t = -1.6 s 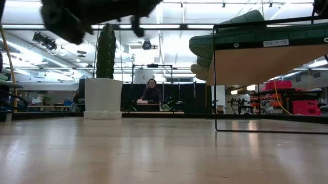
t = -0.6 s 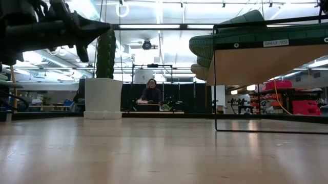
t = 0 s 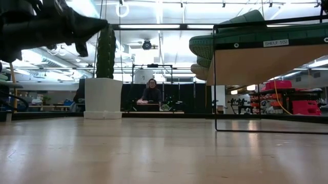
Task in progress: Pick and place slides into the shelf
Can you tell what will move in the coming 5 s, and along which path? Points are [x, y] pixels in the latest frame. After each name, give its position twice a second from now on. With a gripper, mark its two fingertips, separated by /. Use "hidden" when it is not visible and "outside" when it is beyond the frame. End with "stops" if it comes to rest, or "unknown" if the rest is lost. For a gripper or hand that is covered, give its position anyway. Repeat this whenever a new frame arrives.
robot's left gripper: [108, 25]/[108, 25] [99, 21]/[99, 21] [90, 25]/[90, 25] [83, 28]/[83, 28] [83, 19]/[83, 19] [84, 19]/[84, 19] [87, 40]/[87, 40] [87, 44]/[87, 44] [87, 43]/[87, 42] stops
robot's right gripper: outside outside outside outside outside outside outside outside outside outside [315, 17]/[315, 17]

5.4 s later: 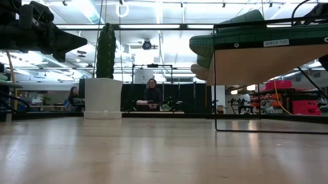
wooden shelf with black wire frame: [268, 67] [268, 67] [268, 67] [256, 67] [244, 67] [235, 68] [234, 68] [234, 68] [234, 68] [231, 69] [230, 70]
green slide sandal: [260, 36] [260, 36] [260, 36] [246, 37] [231, 39] [221, 40] [220, 40] [220, 40] [220, 40] [218, 42] [217, 42]
beige slide sandal: [236, 64] [236, 64] [236, 64] [230, 65] [225, 65] [220, 66] [218, 66] [218, 66] [218, 66] [215, 66] [214, 66]
robot's right gripper: [321, 21]/[321, 21] [316, 22]/[316, 22] [314, 24]/[314, 24] outside outside [301, 4]/[301, 4] [293, 7]/[293, 7] [279, 27]/[279, 27] [274, 28]/[274, 28] [264, 37]/[264, 37] [263, 42]/[262, 43]

